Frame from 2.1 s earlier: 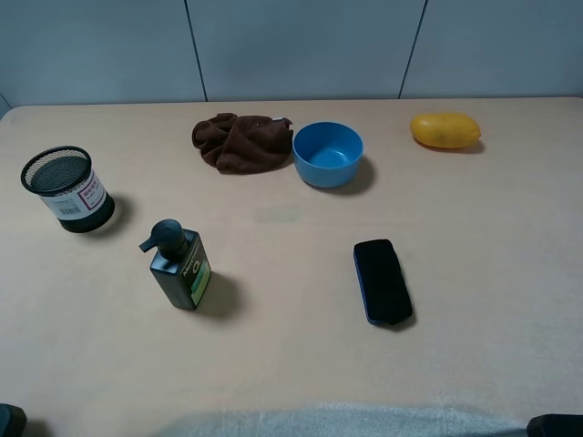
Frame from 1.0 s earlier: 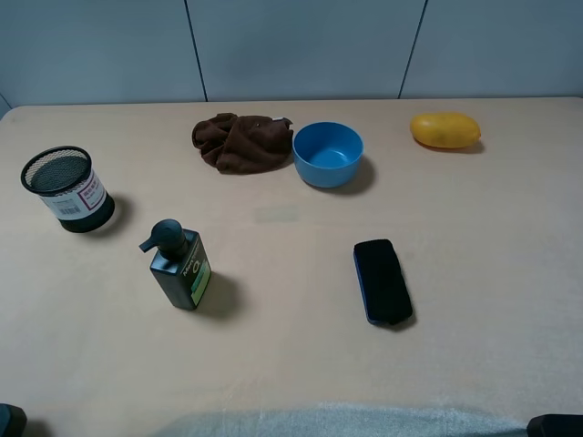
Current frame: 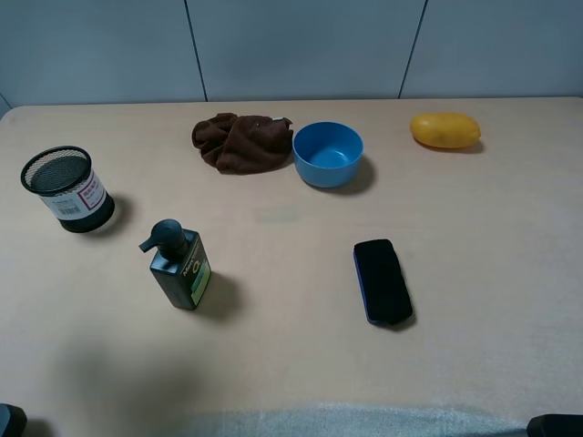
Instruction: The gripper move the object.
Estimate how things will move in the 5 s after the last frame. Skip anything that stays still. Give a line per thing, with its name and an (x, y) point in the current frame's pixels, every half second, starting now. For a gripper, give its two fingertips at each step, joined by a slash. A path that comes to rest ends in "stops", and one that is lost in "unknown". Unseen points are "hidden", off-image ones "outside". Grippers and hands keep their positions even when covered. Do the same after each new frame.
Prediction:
black mesh pen holder with white label: (69, 189) (69, 189) (69, 189) (69, 189) (69, 189) (69, 189) (70, 189) (70, 188) (67, 182) (63, 169) (62, 144)
black robot gripper: outside (37, 191)/(2, 137) (68, 167)/(11, 126) (95, 177)/(36, 139) (116, 191)/(55, 155) (125, 199)/(62, 165) (114, 200)/(62, 171) (106, 197)/(64, 171) (104, 191)/(62, 166) (102, 178)/(59, 152) (103, 152)/(57, 126)

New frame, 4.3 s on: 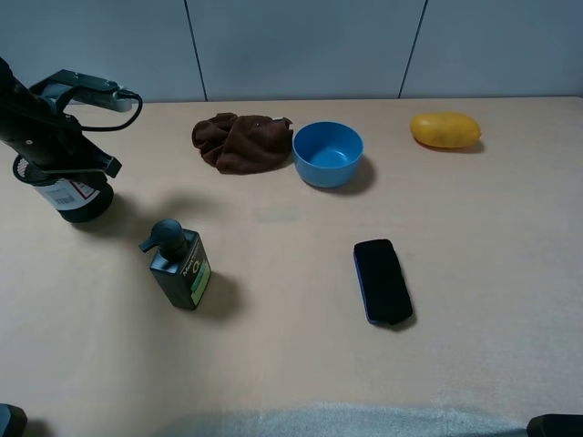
black mesh pen holder with white label: (64, 178) (62, 153) (61, 128) (72, 99) (99, 65) (177, 68) (254, 71) (316, 92) (372, 126) (412, 159) (436, 197)
black robot gripper: (102, 187)/(59, 161) (103, 161)/(57, 136) (104, 136)/(56, 110) (118, 109)/(66, 82) (149, 78)/(91, 50) (223, 85)/(166, 53) (297, 91)/(242, 56) (356, 115)/(306, 77) (409, 151)/(363, 110) (448, 186)/(406, 144) (468, 225)/(431, 181)

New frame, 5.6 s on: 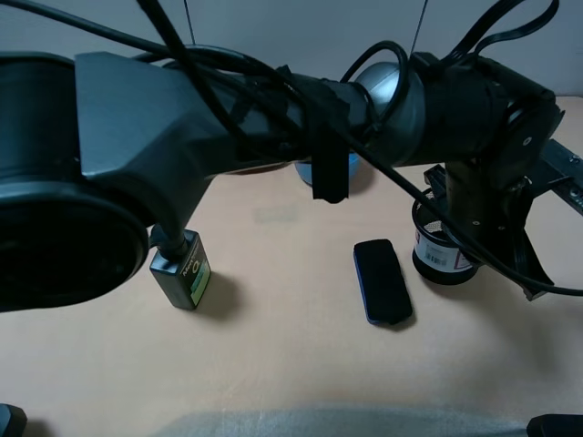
black mesh pen holder with white label: (450, 234) (454, 241) (455, 245) (455, 252) stops
black robot gripper: (478, 264)/(444, 218) (481, 271)/(447, 224) (482, 276)/(447, 226) (494, 293)/(441, 212) (503, 297)/(443, 210) (503, 283)/(452, 208) (520, 257)/(464, 182) (541, 229)/(476, 154) (496, 212)/(434, 131) (402, 186)/(339, 109) (303, 161)/(238, 92)

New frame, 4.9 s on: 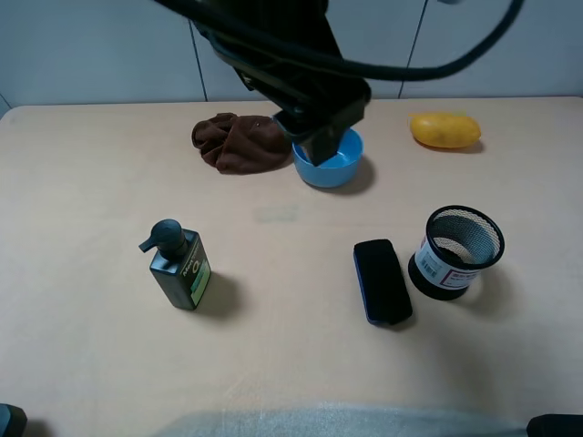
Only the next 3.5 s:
black robot gripper: (320, 163)/(257, 91) (217, 149)/(142, 94) (96, 162)/(38, 114) outside outside outside outside outside

